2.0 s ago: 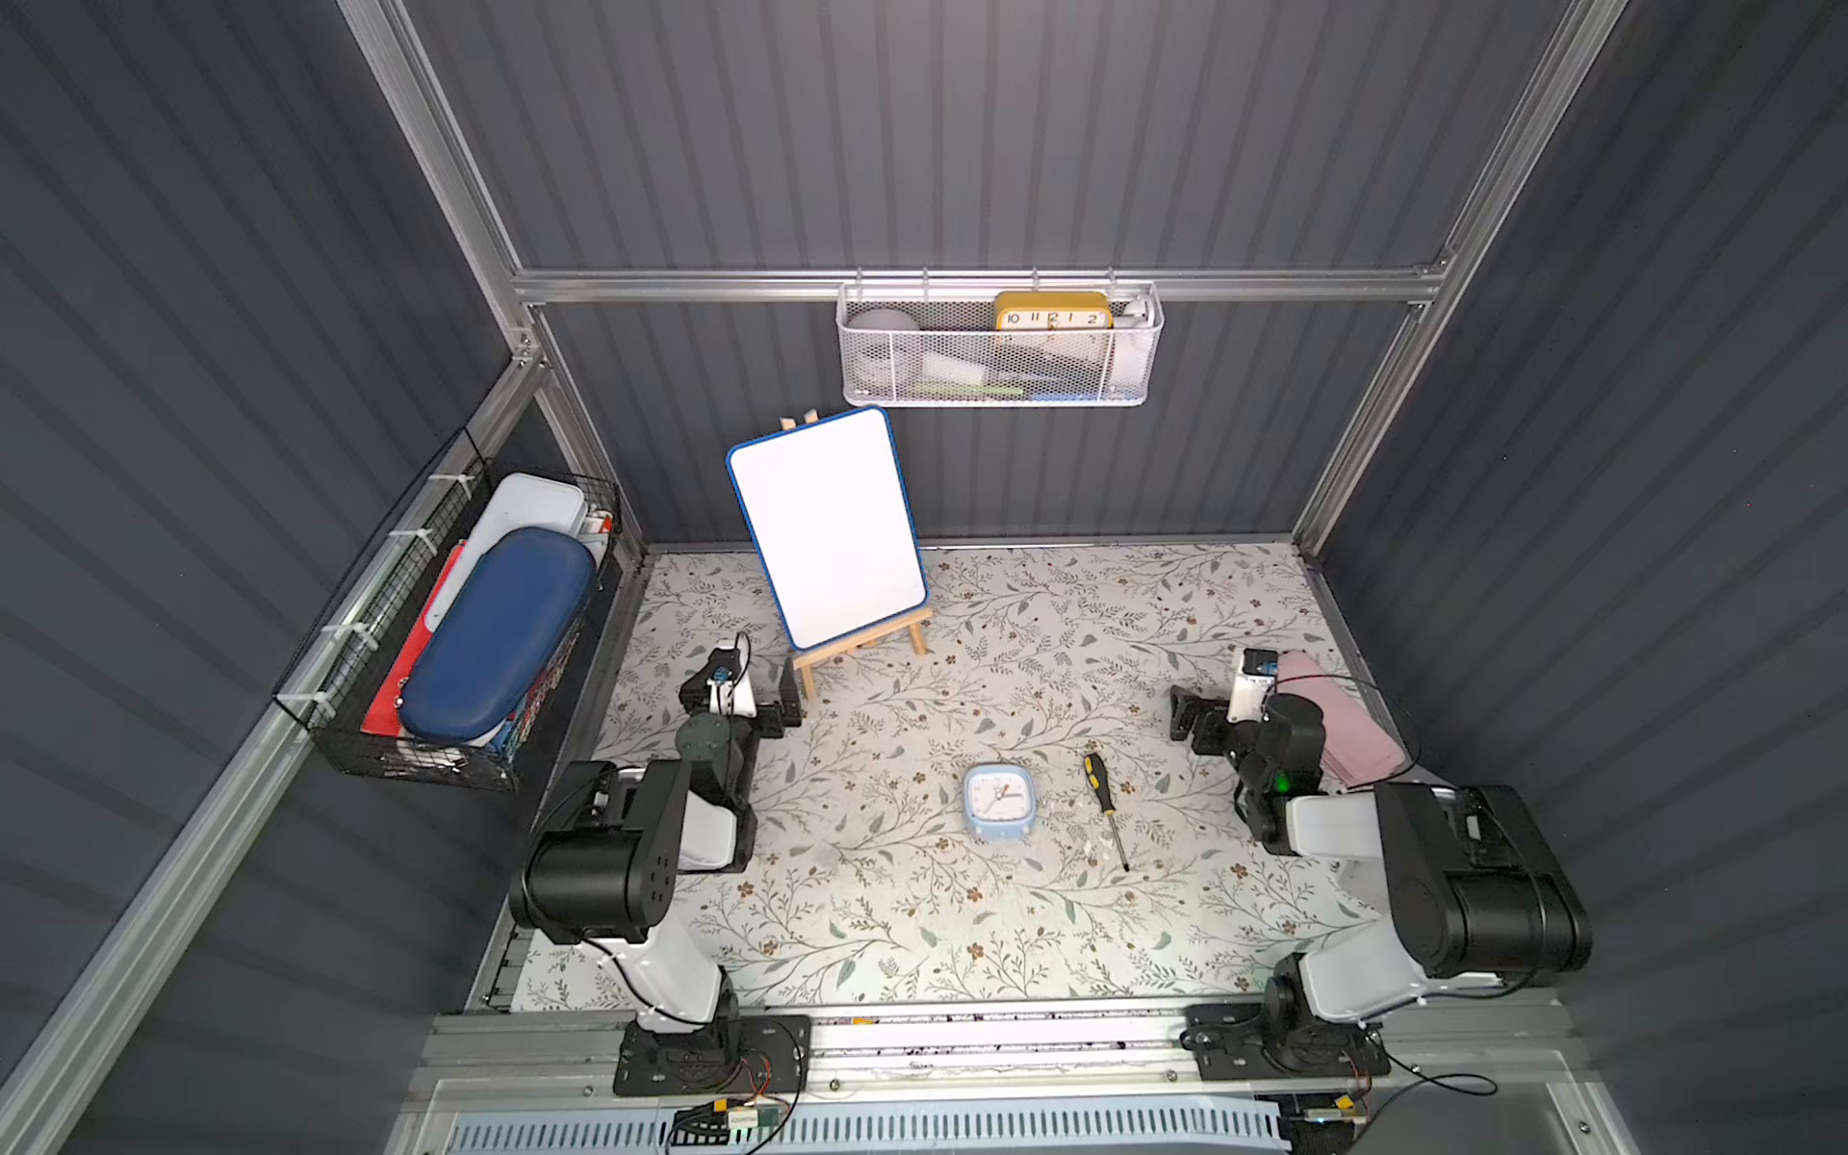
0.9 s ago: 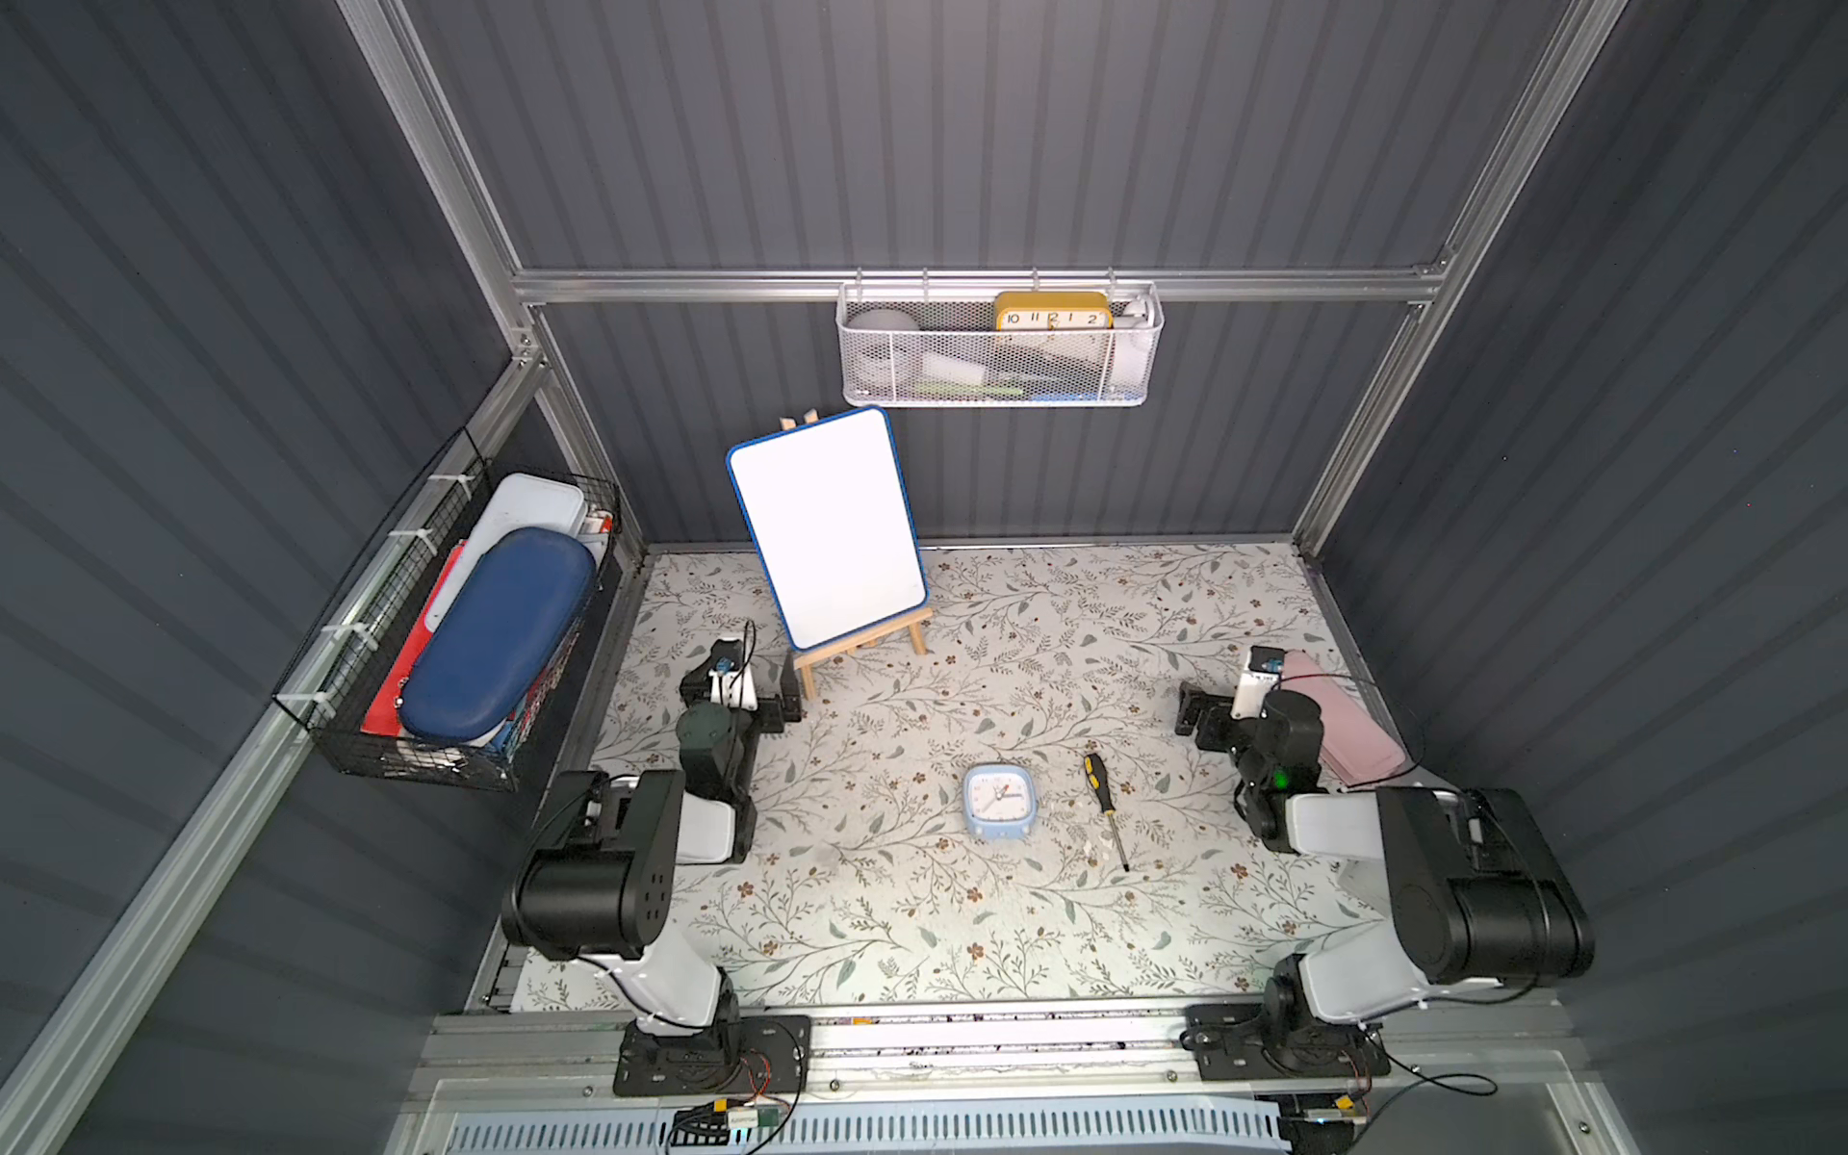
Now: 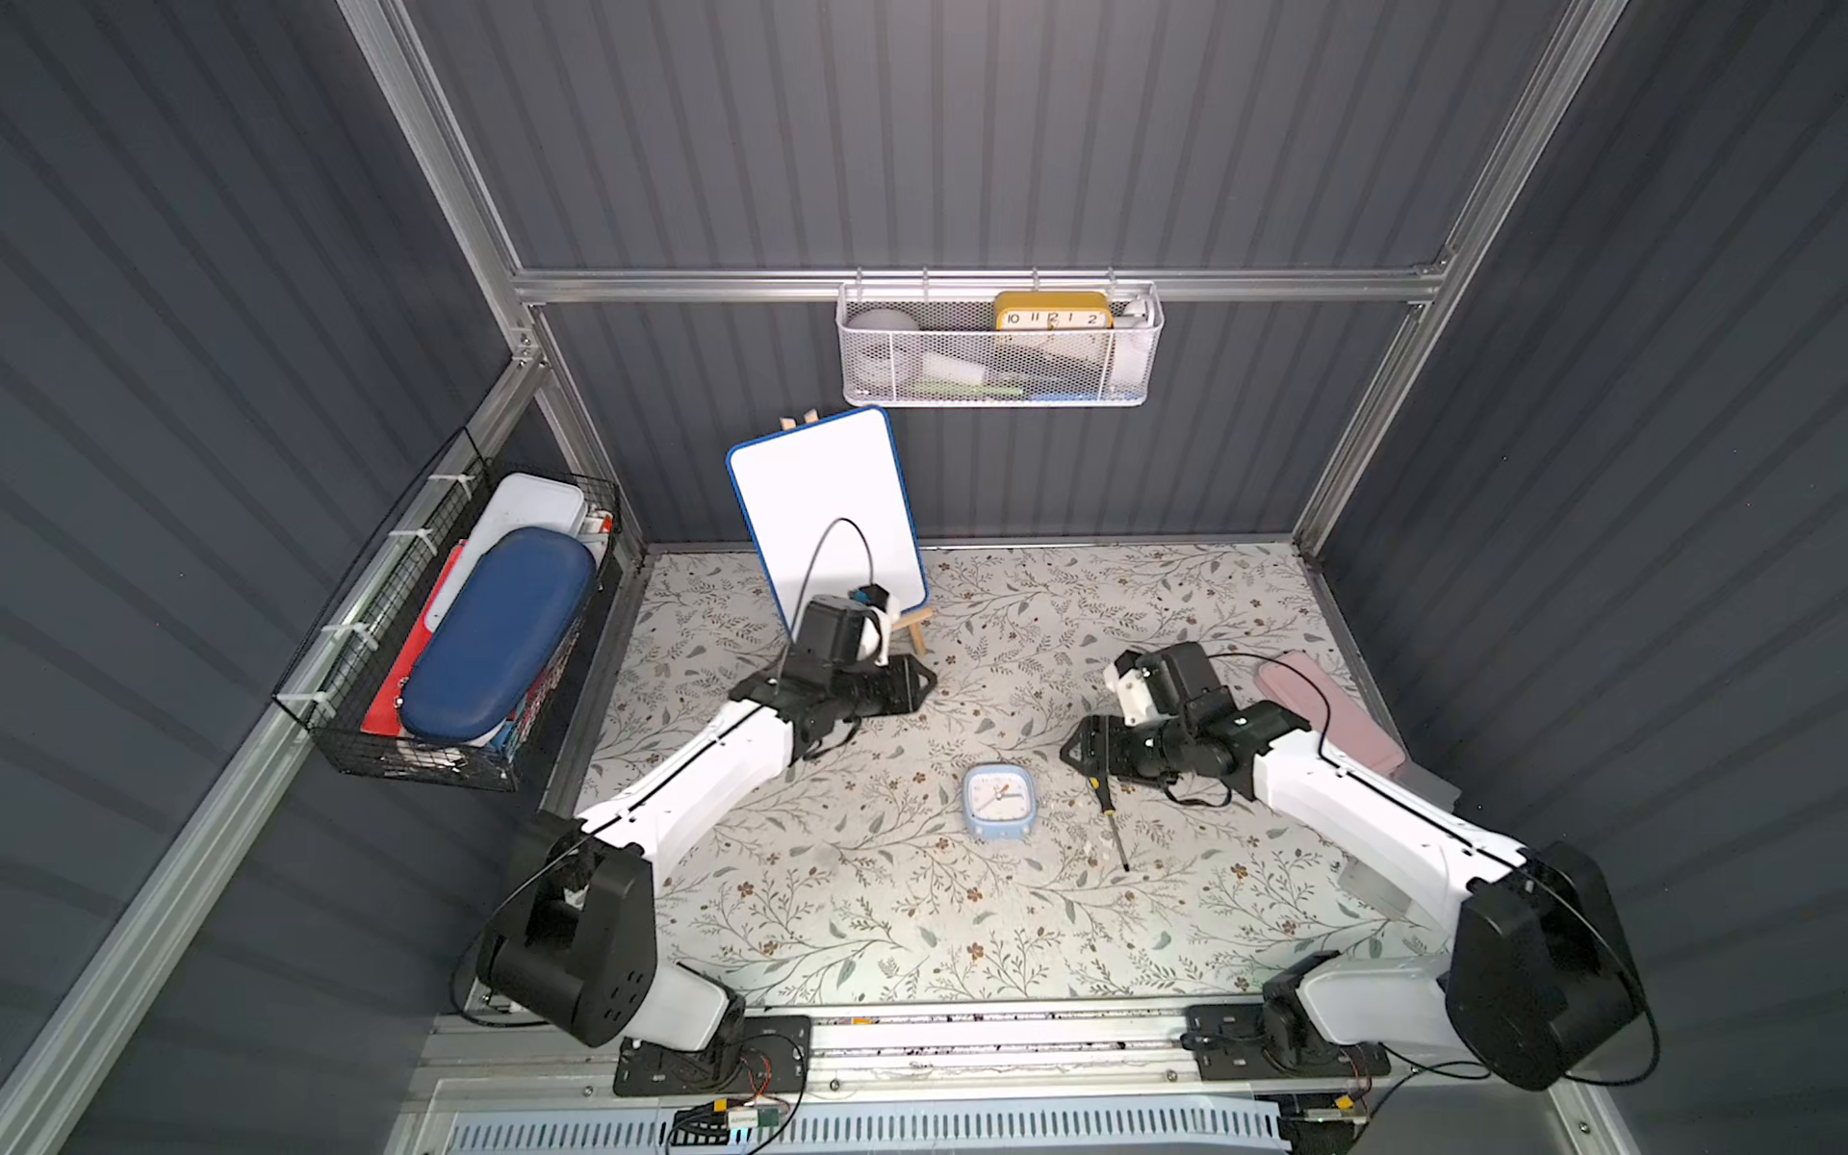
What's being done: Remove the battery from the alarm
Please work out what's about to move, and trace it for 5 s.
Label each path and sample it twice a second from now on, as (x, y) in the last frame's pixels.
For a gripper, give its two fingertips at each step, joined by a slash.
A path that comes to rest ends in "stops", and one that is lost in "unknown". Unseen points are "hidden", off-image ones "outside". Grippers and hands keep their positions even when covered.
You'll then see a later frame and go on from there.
robot's left gripper: (917, 678)/(930, 677) (933, 799)/(956, 796) (948, 809)/(968, 807) (946, 812)/(963, 810) (952, 796)/(968, 794) (958, 802)/(982, 798) (960, 811)/(974, 808) (965, 806)/(979, 803) (937, 813)/(967, 808) (883, 766)/(914, 756) (868, 800)/(902, 787)
robot's right gripper: (1062, 755)/(1103, 760) (1020, 805)/(1063, 812) (1010, 794)/(1051, 803) (1007, 796)/(1048, 805) (1004, 794)/(1044, 802) (998, 790)/(1035, 798) (998, 795)/(1034, 804) (1004, 798)/(1031, 805) (1021, 797)/(1049, 798) (1033, 799)/(1061, 779) (1033, 822)/(1062, 790)

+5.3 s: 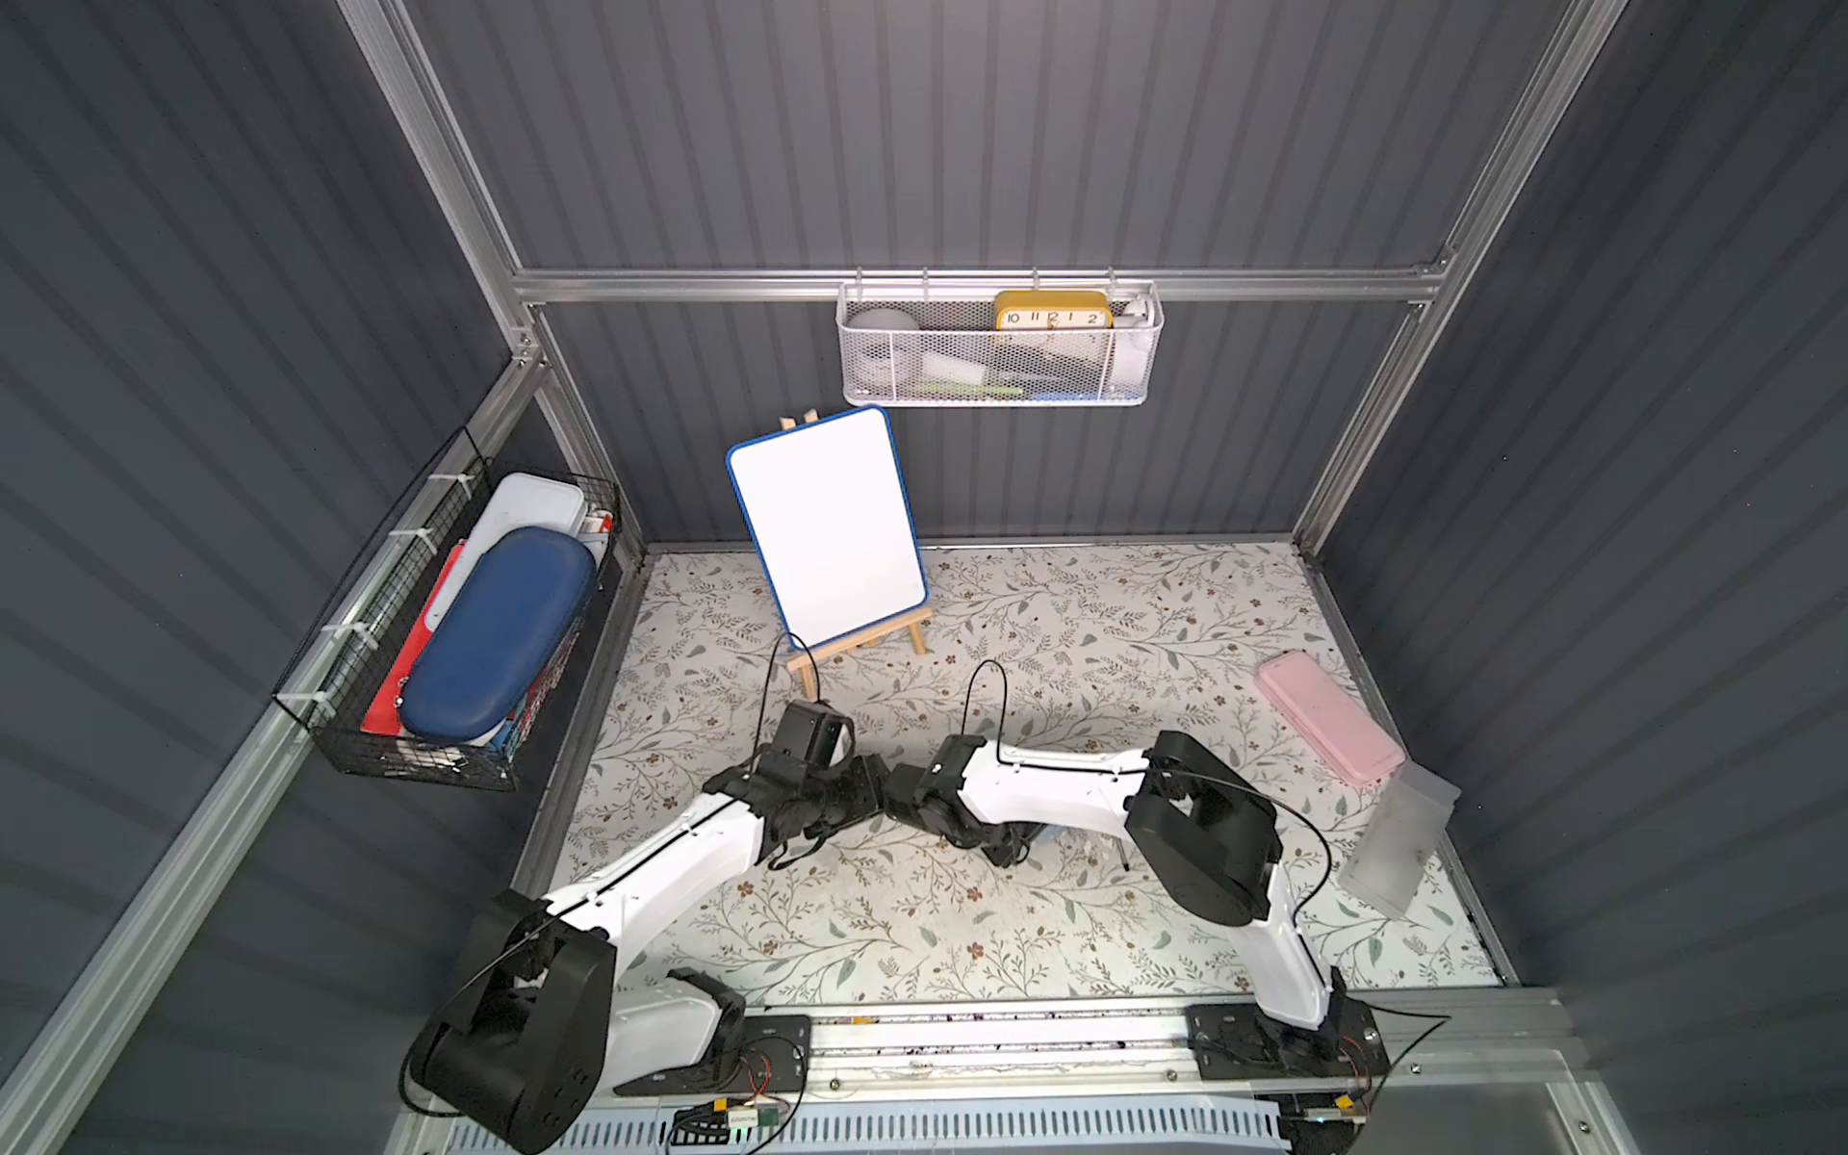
robot's left gripper: (861, 803)/(898, 787) (851, 798)/(893, 781) (841, 798)/(886, 779) (828, 800)/(878, 779) (868, 753)/(900, 742) (943, 802)/(943, 802) (969, 784)/(969, 784) (958, 791)/(958, 791) (931, 790)/(944, 788) (908, 795)/(945, 793) (930, 824)/(954, 823)
robot's right gripper: (1025, 833)/(1056, 797) (1008, 862)/(1044, 819) (1001, 880)/(1040, 830) (997, 893)/(1037, 840) (1033, 849)/(1060, 829) (1061, 902)/(1061, 902) (1057, 877)/(1057, 877) (1034, 828)/(1034, 828) (1048, 803)/(1052, 802) (1007, 810)/(1032, 807) (999, 814)/(1022, 812)

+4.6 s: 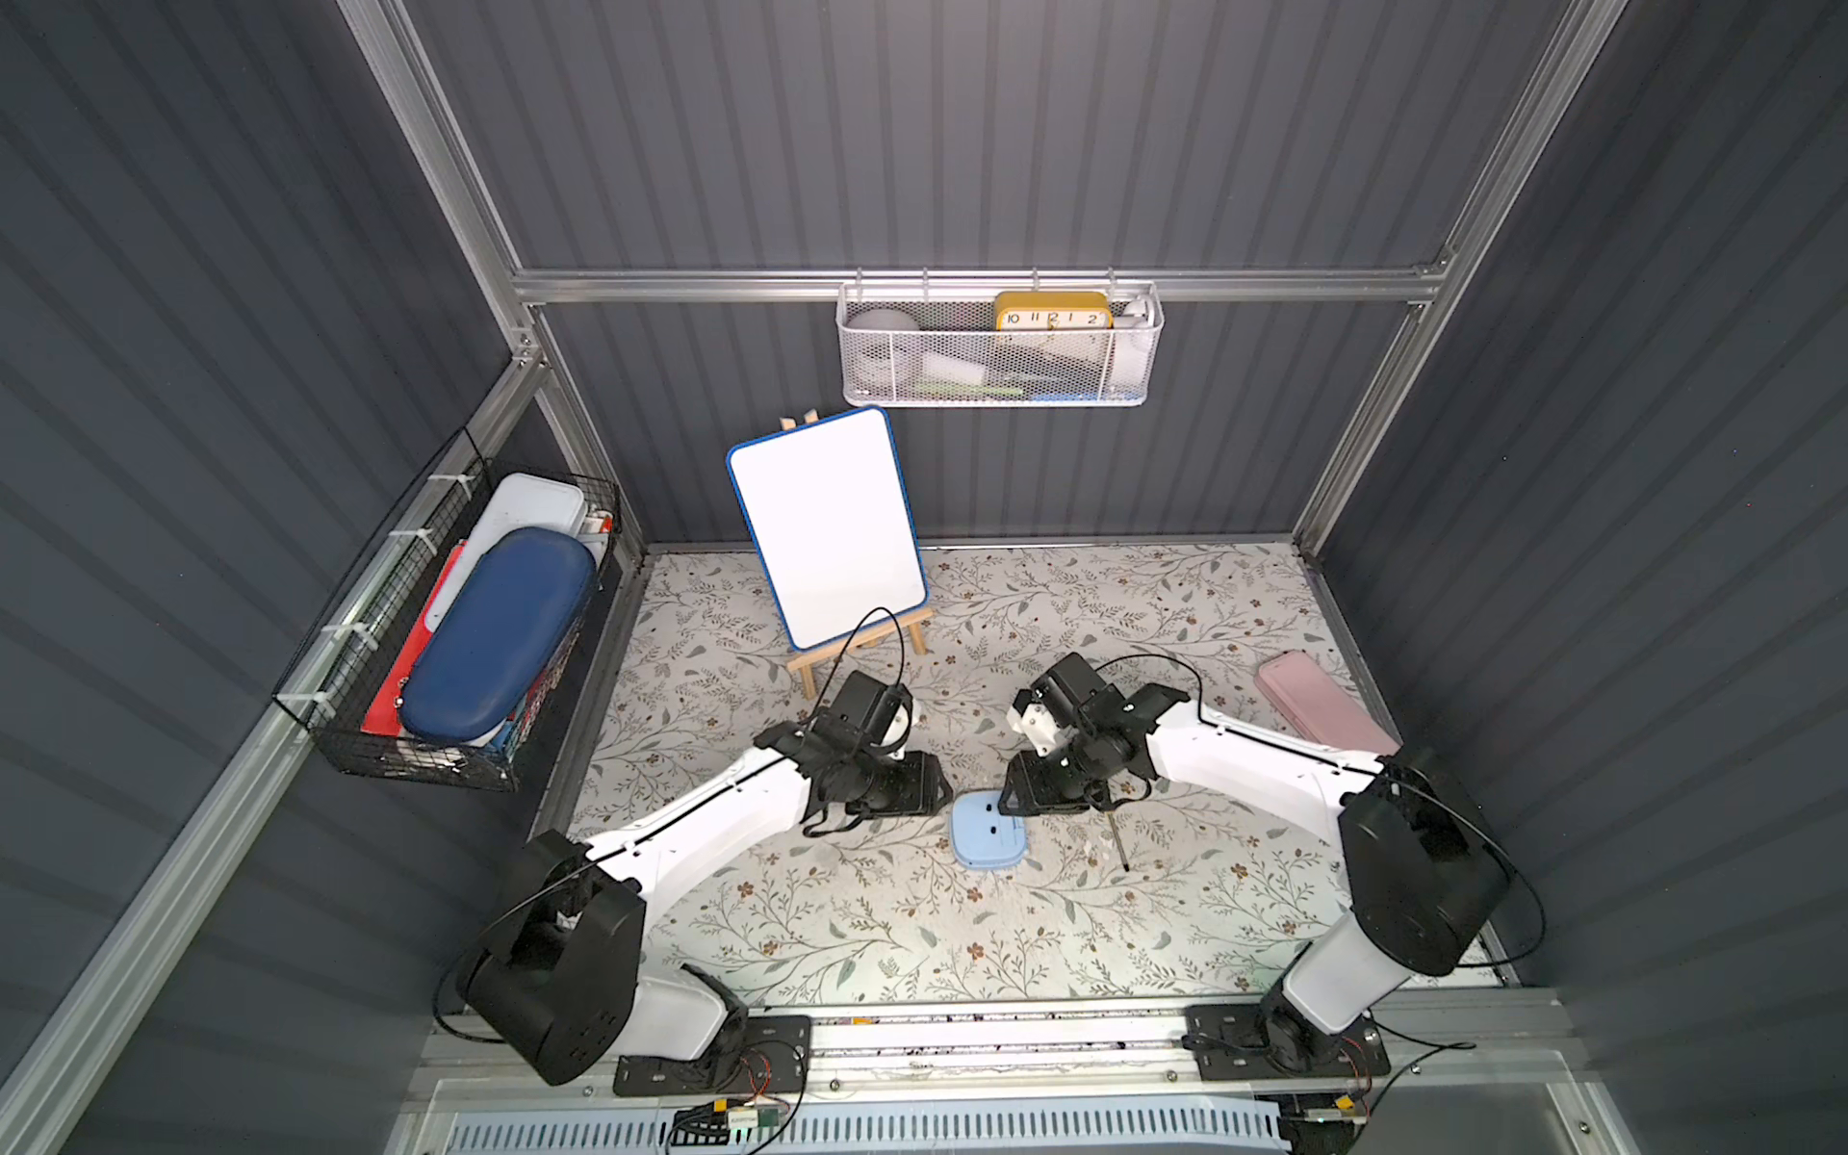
robot's left gripper: (913, 796)/(948, 795) (931, 825)/(956, 825) (935, 826)/(960, 825) (938, 824)/(961, 823) (940, 824)/(962, 823) (941, 824)/(962, 823) (941, 824)/(963, 823) (942, 824)/(963, 823) (944, 825)/(965, 824) (950, 824)/(969, 823) (959, 819)/(975, 817)

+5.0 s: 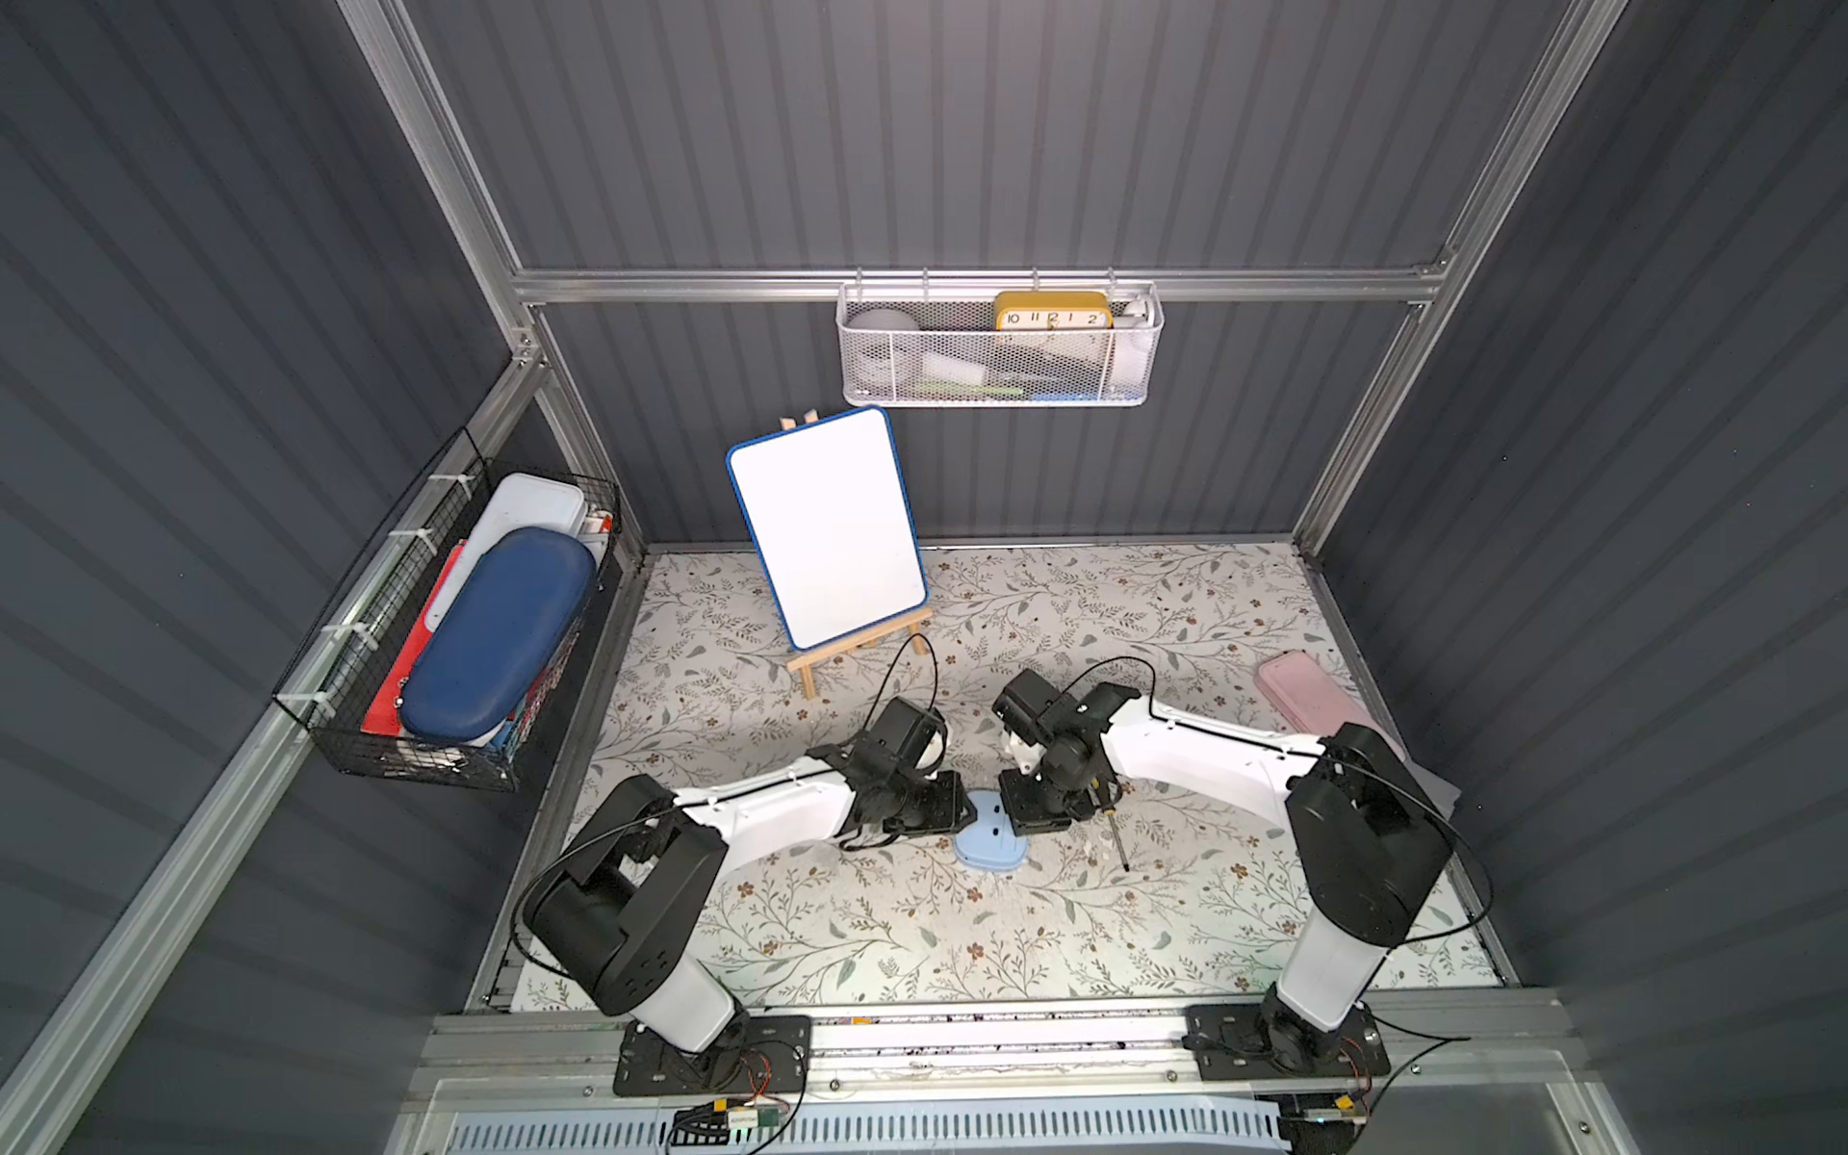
robot's right gripper: (1014, 833)/(1019, 832) (1016, 831)/(1018, 831) (1017, 831)/(1017, 831) (1012, 821)/(1012, 821) (987, 799)/(997, 798) (1021, 818)/(1046, 812) stops

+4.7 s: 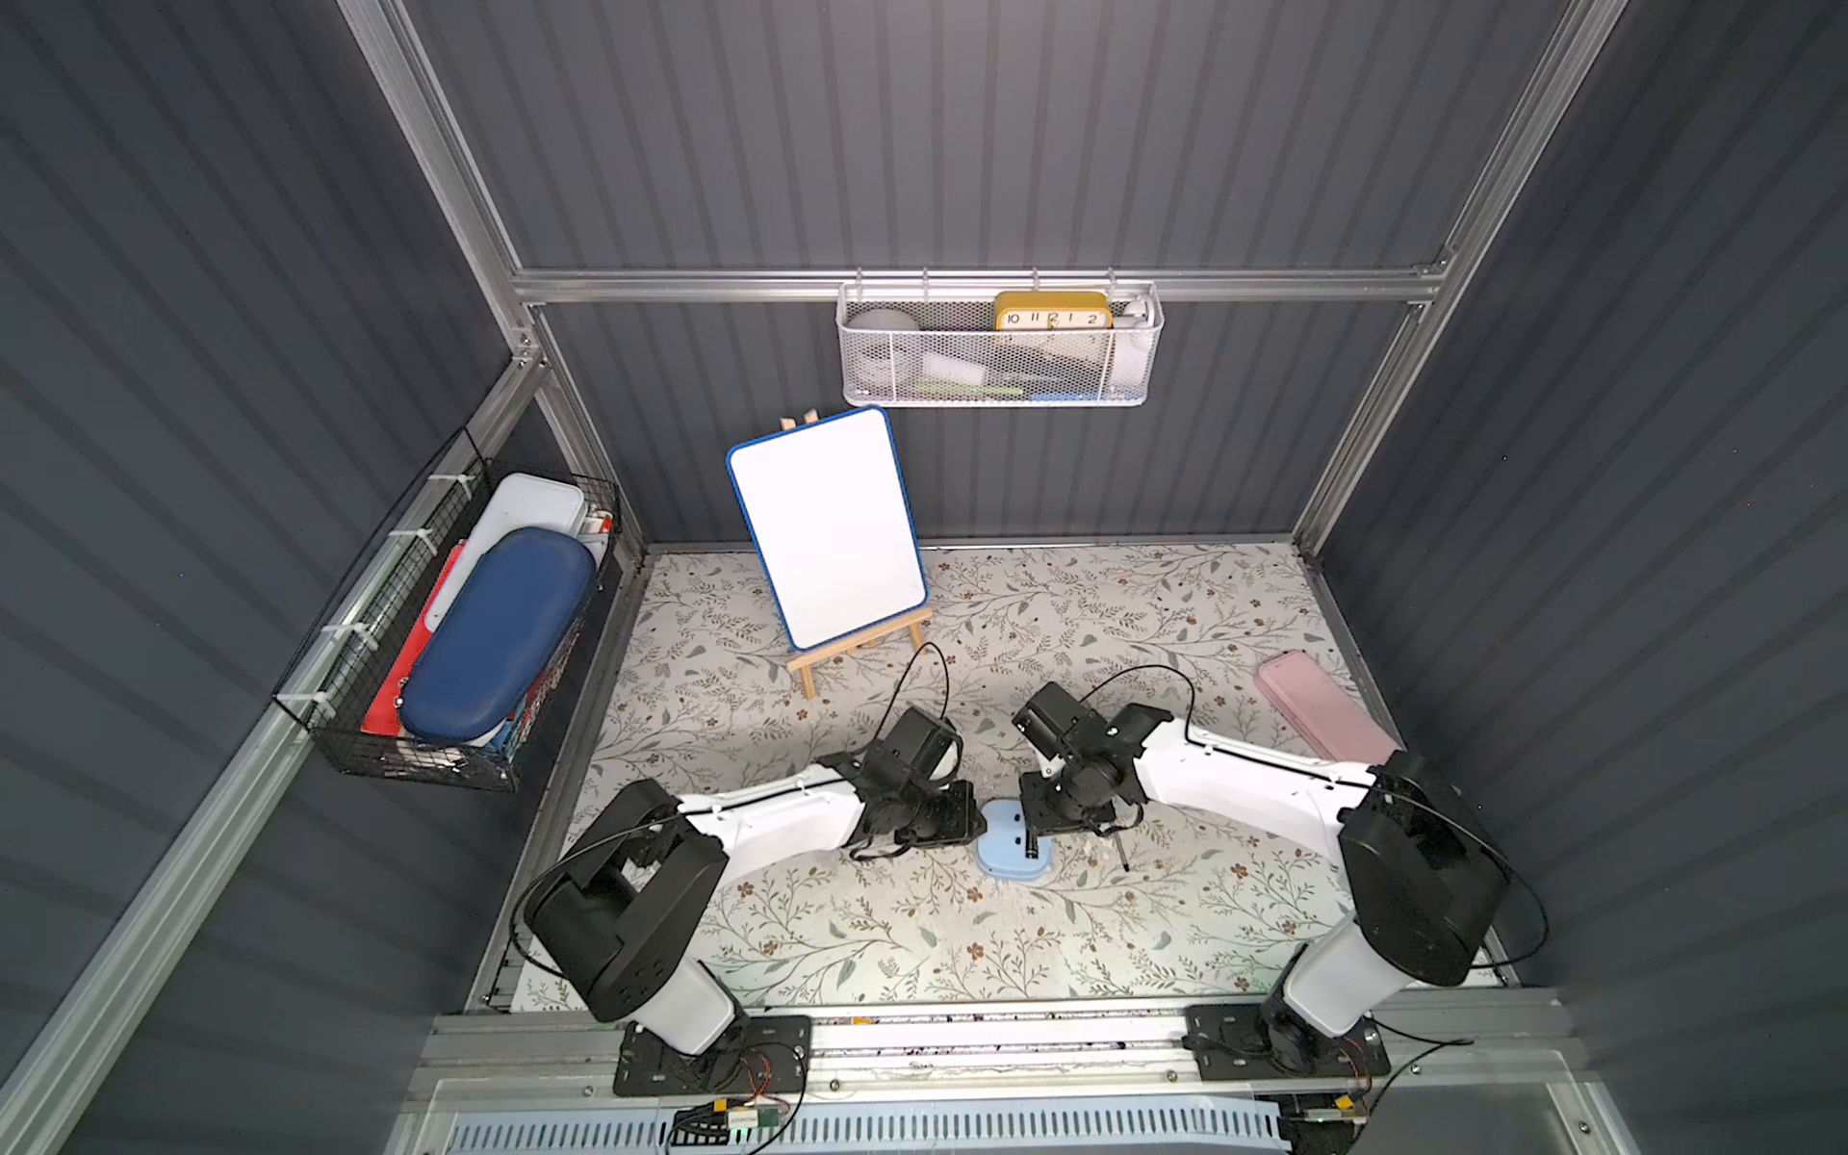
light blue alarm clock: (1013, 840) (1013, 840) (1013, 840) (1013, 840) (1013, 840) (1013, 840) (1011, 834) (1008, 829) (1005, 823) (993, 788) (996, 788)
small blue battery cover: (1037, 826) (1054, 811) (1072, 797) (1100, 786) (1144, 780) stops
robot's left gripper: (969, 828)/(981, 827) (969, 828)/(980, 827) (969, 828)/(980, 827) (959, 828)/(971, 827) (941, 841)/(954, 841) (953, 837)/(953, 837) (993, 889)/(993, 889) (999, 899)/(999, 899) (988, 870)/(988, 870) (961, 835)/(961, 835) (905, 785)/(905, 785)
robot's right gripper: (1028, 823)/(1050, 820) (1031, 829)/(1050, 825) (1035, 822)/(1052, 819) (1120, 760)/(1139, 763) (1132, 782)/(1160, 788) (1099, 738)/(1099, 738) (1023, 767)/(1023, 767) (1029, 803)/(1029, 803) (1042, 814)/(1042, 814) (1050, 819)/(1050, 819) (1036, 750)/(1036, 750)

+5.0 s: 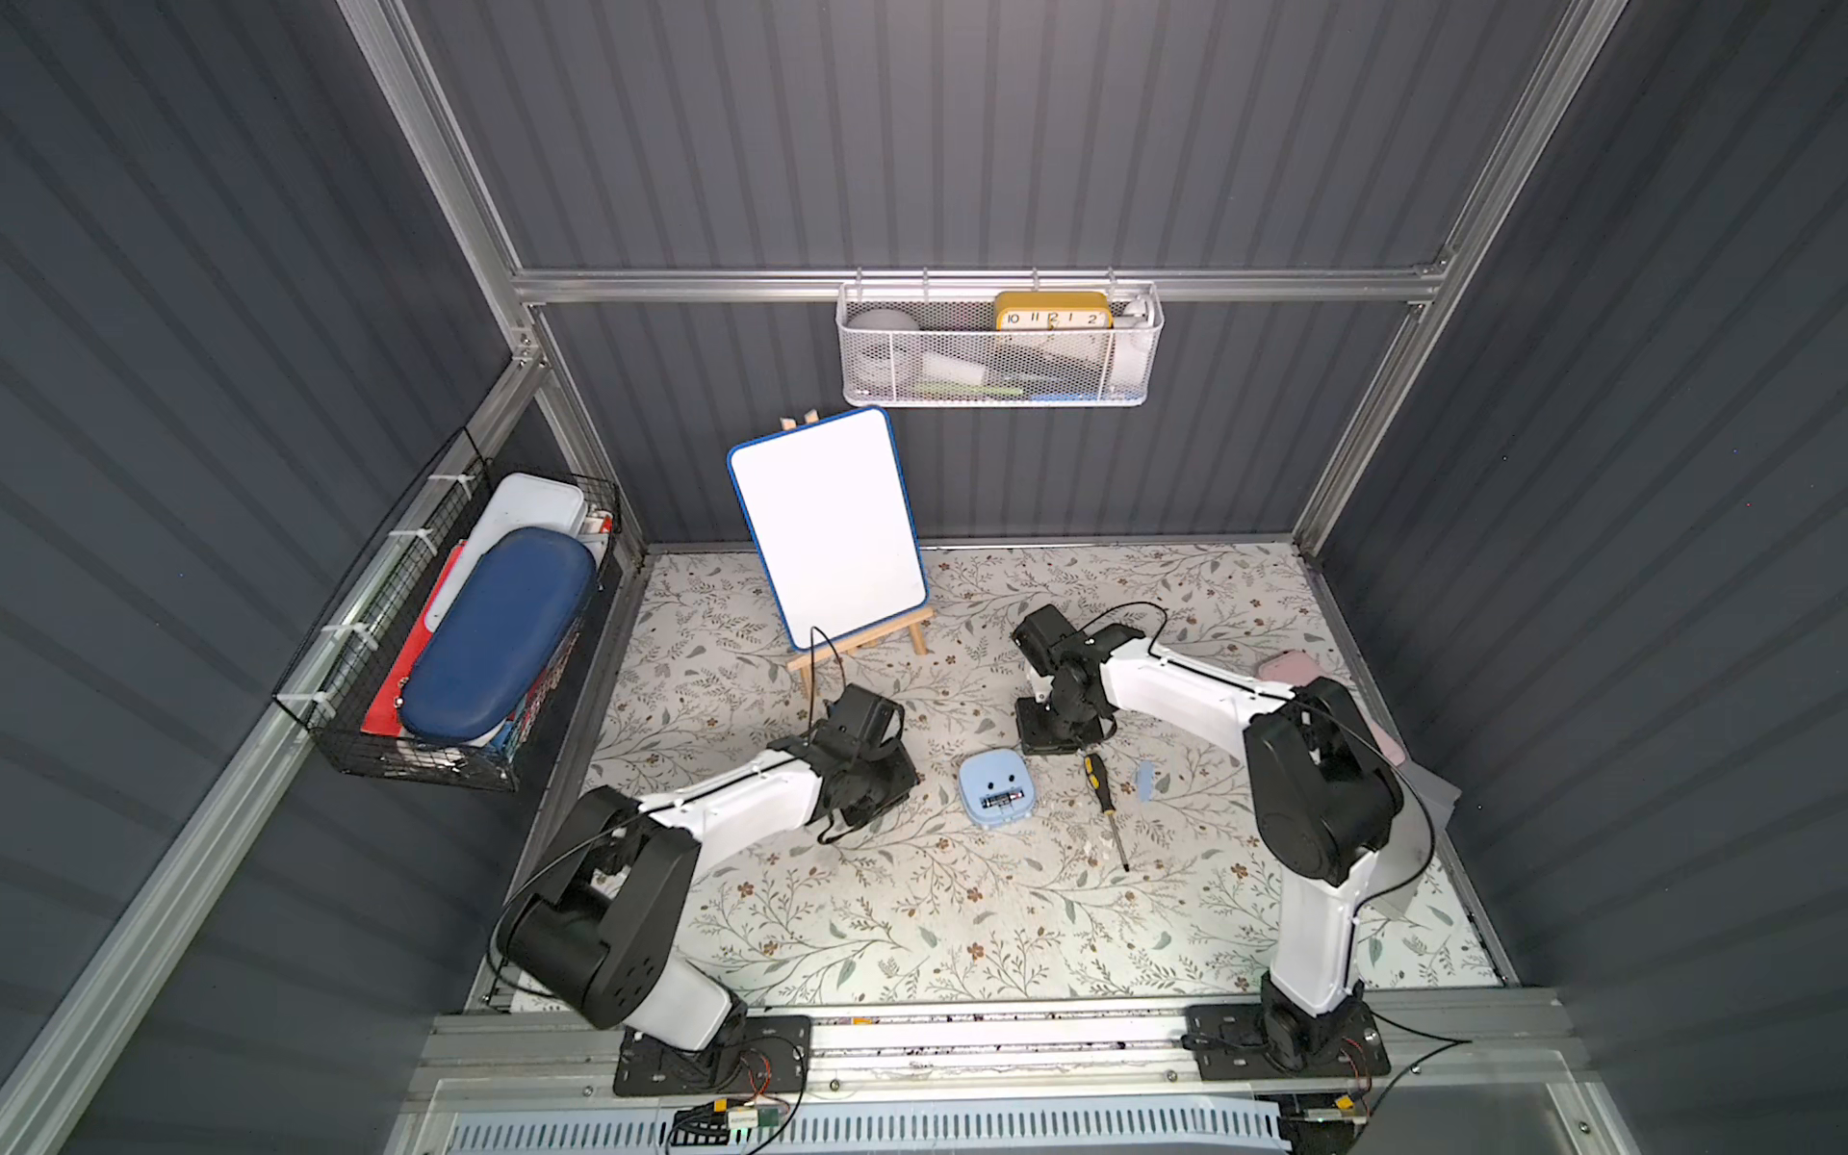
black and yellow screwdriver: (1106, 803) (1106, 803) (1106, 803) (1106, 803) (1106, 803) (1106, 803) (1106, 803) (1062, 759) (1007, 732) (984, 733) (992, 737)
robot's left gripper: (906, 785)/(906, 785) (936, 779)/(936, 779) (956, 785)/(956, 785) (944, 813)/(944, 813) (953, 828)/(953, 828) (930, 804)/(930, 804) (934, 795)/(934, 795) (932, 746)/(946, 744) (960, 735)/(993, 746) (989, 730)/(1002, 735) (992, 739)/(998, 743)
robot's right gripper: (1036, 750)/(1036, 750) (1027, 784)/(1027, 784) (1022, 792)/(1022, 792) (1034, 819)/(1034, 819) (1033, 824)/(1033, 824) (1088, 769)/(1116, 767) (1082, 778)/(1111, 774) (1061, 722)/(1077, 723) (991, 694)/(1006, 696) (983, 679)/(999, 683) (981, 676)/(1005, 682)

